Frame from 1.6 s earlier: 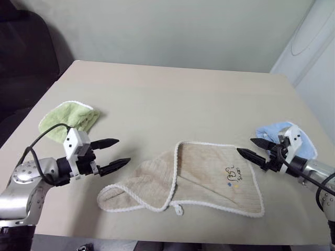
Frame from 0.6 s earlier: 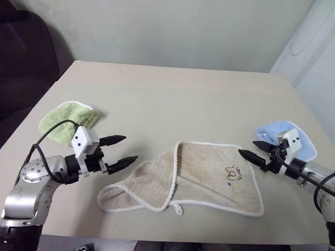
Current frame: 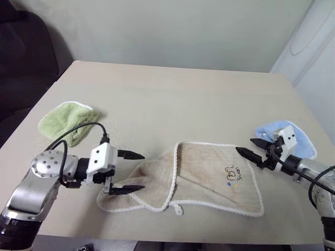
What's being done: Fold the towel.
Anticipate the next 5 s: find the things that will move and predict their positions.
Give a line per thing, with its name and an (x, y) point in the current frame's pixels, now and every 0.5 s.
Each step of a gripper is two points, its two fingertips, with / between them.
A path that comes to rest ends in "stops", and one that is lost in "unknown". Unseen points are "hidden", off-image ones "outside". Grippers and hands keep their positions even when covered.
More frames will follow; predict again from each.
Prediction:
beige towel with white trim: (189, 181) (189, 181) (189, 181) (189, 181) (189, 181) (187, 179) (182, 175) (181, 175) (182, 172) (187, 164) (191, 157)
left gripper: (145, 158)/(145, 187) (155, 179)/(150, 204) (163, 197)/(155, 216) (163, 199)/(159, 207) (162, 191)/(161, 195) (159, 161)/(159, 165) (150, 132)/(152, 135) (145, 134)/(148, 137) (140, 128)/(142, 131) (136, 135)/(138, 138) (132, 142)/(134, 144)
right gripper: (250, 139)/(236, 147) (249, 143)/(235, 151) (249, 146)/(234, 154) (250, 145)/(235, 152) (249, 144)/(234, 152) (245, 145)/(231, 153) (247, 145)/(234, 151) (241, 147)/(234, 152) (245, 143)/(243, 145) (252, 146)/(250, 149) (258, 150)/(256, 153)

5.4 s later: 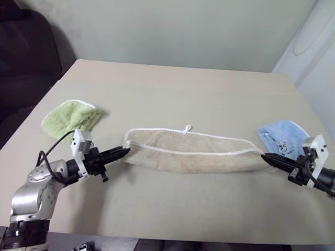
beige towel with white trim: (195, 152) (193, 150) (193, 149) (194, 149) (194, 149) (194, 149) (194, 149) (191, 149) (186, 149) (186, 149) (195, 149)
left gripper: (128, 147)/(131, 150) (122, 137)/(125, 140) (128, 131)/(131, 134) (132, 131)/(135, 133) (124, 127)/(138, 137) (86, 115)/(105, 118) (136, 123)/(148, 138) (153, 131)/(164, 145) stops
right gripper: (263, 153)/(261, 156) (262, 151)/(259, 153) (255, 145)/(253, 147) (251, 143)/(249, 145) (263, 138)/(248, 146) (267, 145)/(255, 149) (261, 161)/(264, 168) (259, 164)/(263, 174) (245, 151)/(251, 166) (242, 151)/(248, 166) (250, 156)/(253, 163)

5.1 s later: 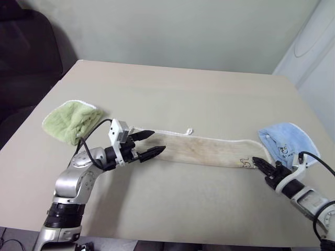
beige towel with white trim: (197, 150) (197, 150) (195, 150) (190, 150) (188, 151) (187, 152) stops
left gripper: (155, 132)/(166, 146) (156, 132)/(167, 146) (157, 131)/(168, 146) (158, 131)/(169, 145) (158, 131)/(169, 145) (158, 130)/(169, 144) (156, 128)/(167, 143) (152, 129)/(164, 144) (142, 129)/(154, 141) (121, 126)/(134, 132) (134, 145)/(131, 152)
right gripper: (252, 157)/(254, 162) (246, 152)/(248, 155) (233, 147)/(235, 150) (216, 152)/(217, 154) (214, 150)/(211, 157) (221, 139)/(214, 148) (219, 139)/(218, 141) (219, 136)/(217, 137) (216, 139)/(214, 141) (213, 142)/(211, 144) (216, 120)/(203, 135)

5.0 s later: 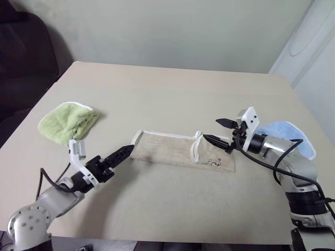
beige towel with white trim: (185, 152) (185, 152) (187, 151) (188, 151) (188, 148) (196, 144) (207, 142) (210, 147) (207, 148) stops
left gripper: (134, 145)/(131, 152) (139, 144)/(133, 157) (145, 141)/(141, 153) (144, 145)/(144, 149) (148, 137)/(147, 141) (184, 128)/(182, 131) (227, 143)/(226, 145) (233, 159)/(231, 161) (224, 131)/(238, 140) (196, 134)/(202, 139) (194, 137)/(194, 140)
right gripper: (216, 120)/(203, 135) (211, 120)/(199, 134) (211, 119)/(198, 133) (214, 119)/(200, 132) (217, 117)/(203, 130) (234, 111)/(218, 121) (249, 111)/(230, 120) (252, 111)/(233, 119) (250, 111)/(231, 119) (221, 135)/(215, 139) (211, 147)/(209, 148)

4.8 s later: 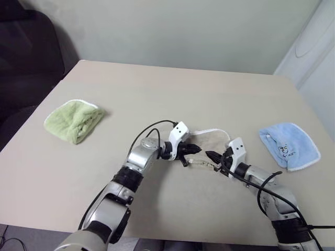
beige towel with white trim: (208, 150) (207, 150) (209, 150) (214, 150) (219, 150) (220, 151) (183, 122) (125, 88) (81, 104) (59, 106) (54, 81)
left gripper: (200, 148)/(202, 150) (185, 121)/(183, 124) (188, 143)/(185, 146) (205, 147)/(200, 150) (212, 149)/(208, 152) (209, 152)/(207, 154) (176, 120)/(175, 122) (125, 85)/(123, 89) (83, 110)/(82, 113) (59, 117)/(60, 121) (53, 77)/(52, 81)
right gripper: (207, 151)/(205, 152) (217, 140)/(216, 142) (226, 126)/(215, 133) (231, 123)/(218, 130) (232, 120)/(219, 127) (232, 119)/(219, 126) (239, 113)/(225, 119) (244, 107)/(229, 112) (240, 106)/(225, 112) (236, 106)/(222, 112) (233, 109)/(219, 115)

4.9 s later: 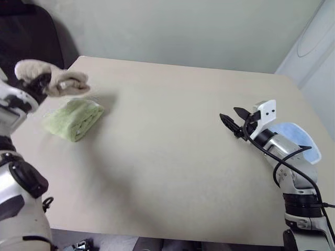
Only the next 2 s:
beige towel with white trim: (51, 78) (64, 93) (66, 107) (66, 110) (68, 109)
left gripper: (51, 74)/(50, 78) (61, 90)/(61, 94) (63, 112)/(64, 117) (56, 120)/(56, 127) outside

